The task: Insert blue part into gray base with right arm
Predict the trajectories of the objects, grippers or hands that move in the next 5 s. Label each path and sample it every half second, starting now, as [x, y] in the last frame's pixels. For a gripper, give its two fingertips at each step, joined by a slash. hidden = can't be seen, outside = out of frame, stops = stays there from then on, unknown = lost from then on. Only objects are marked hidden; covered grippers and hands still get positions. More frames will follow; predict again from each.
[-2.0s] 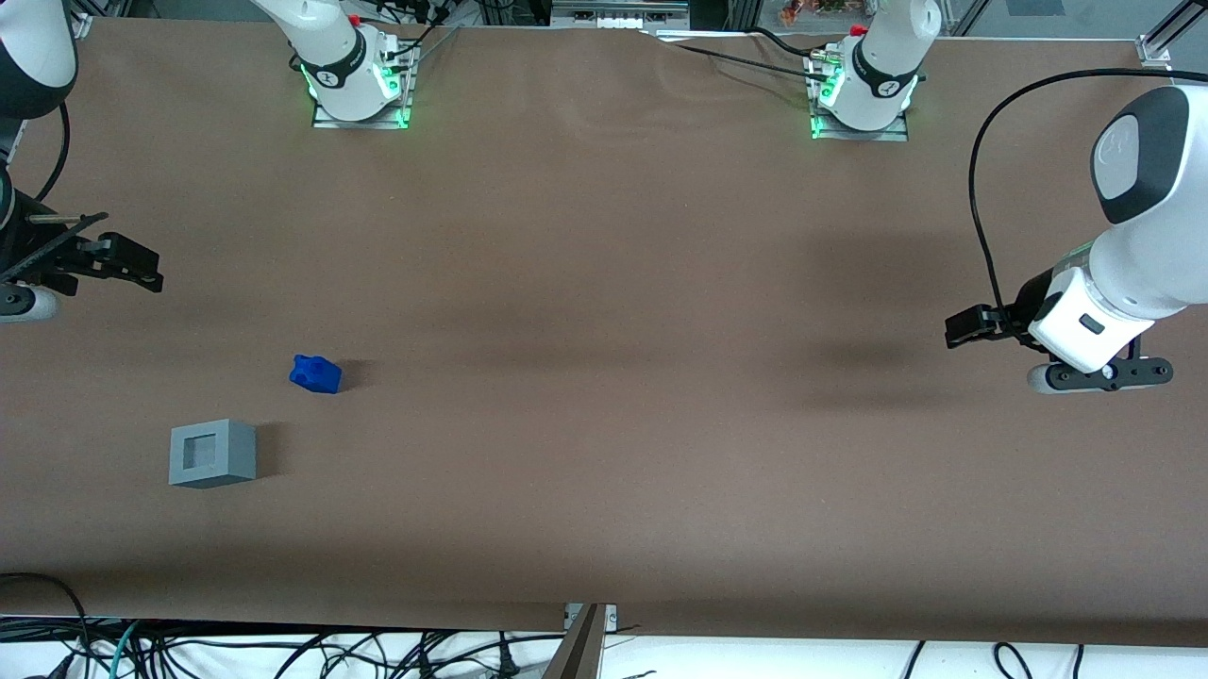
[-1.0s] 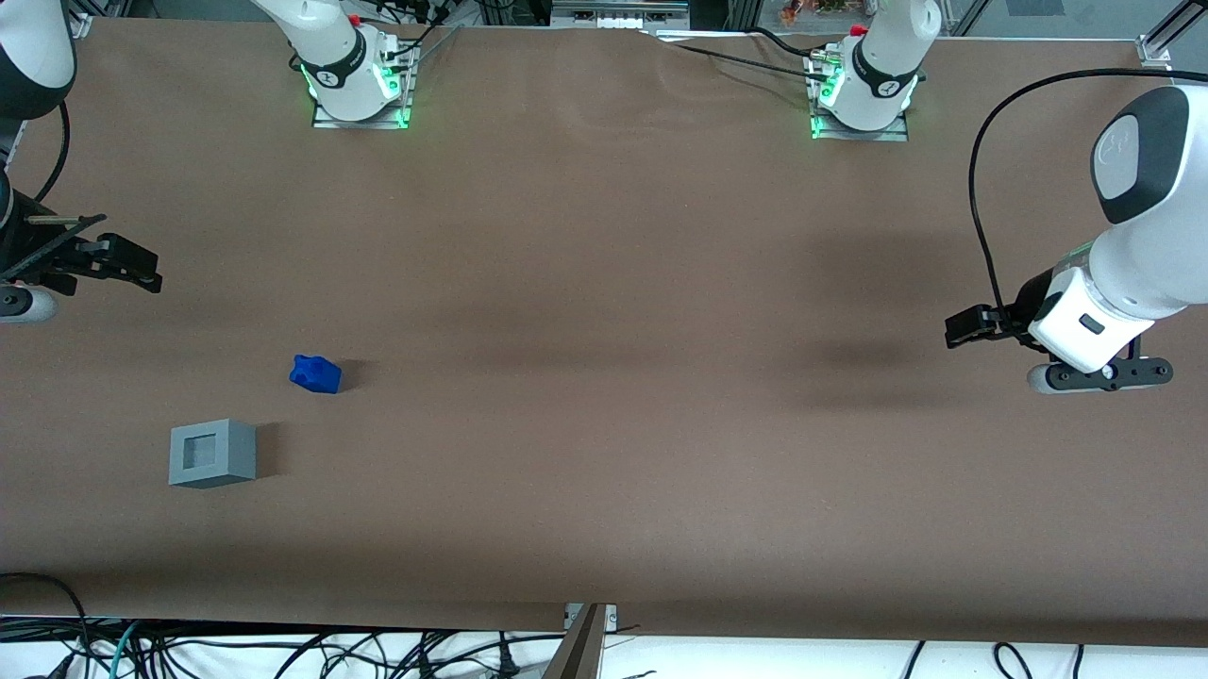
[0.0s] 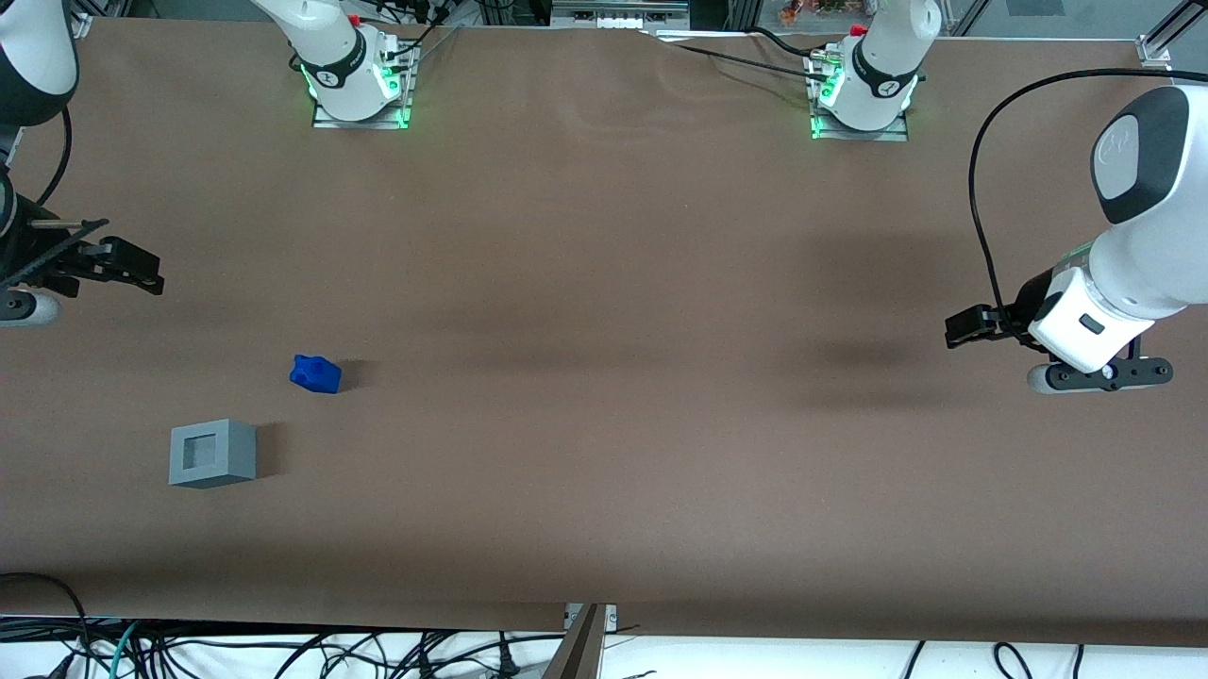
blue part: [315, 373] [315, 373] [315, 373] [315, 373] [315, 374] [315, 376] [315, 377] [309, 383] [273, 408] [234, 424] [195, 439]
gripper: [81, 292]/[157, 289] [133, 337]/[202, 334] [218, 383]/[278, 385] [259, 384]/[313, 386] [271, 377]/[323, 379] [277, 374]/[323, 376] [288, 375]/[318, 376] [288, 378]/[315, 379] [247, 406]/[277, 404] [169, 427]/[202, 419] [162, 445]/[193, 433]

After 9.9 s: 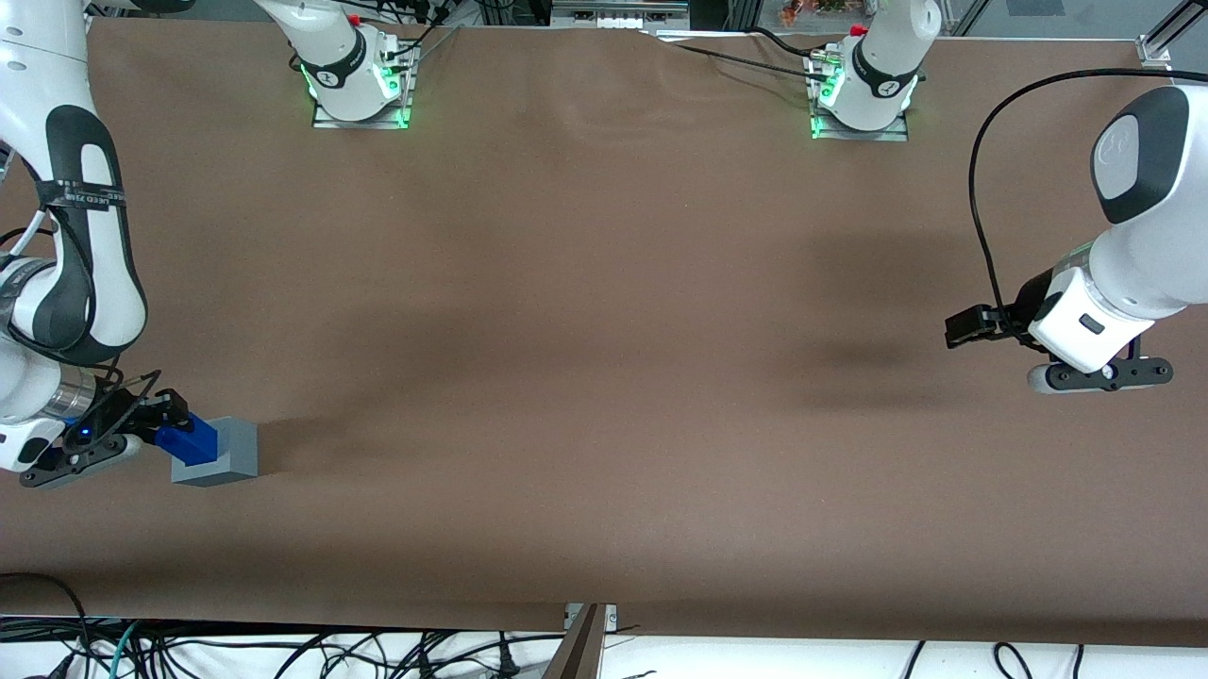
gripper: [163, 439]/[192, 428] [163, 441]/[192, 430] [164, 443]/[192, 432] [163, 447]/[192, 436] [161, 459]/[196, 446] [150, 465]/[206, 444] [140, 470]/[198, 447] [171, 470]/[228, 460] [164, 423]/[232, 415] [77, 341]/[157, 334] [69, 298]/[146, 295]

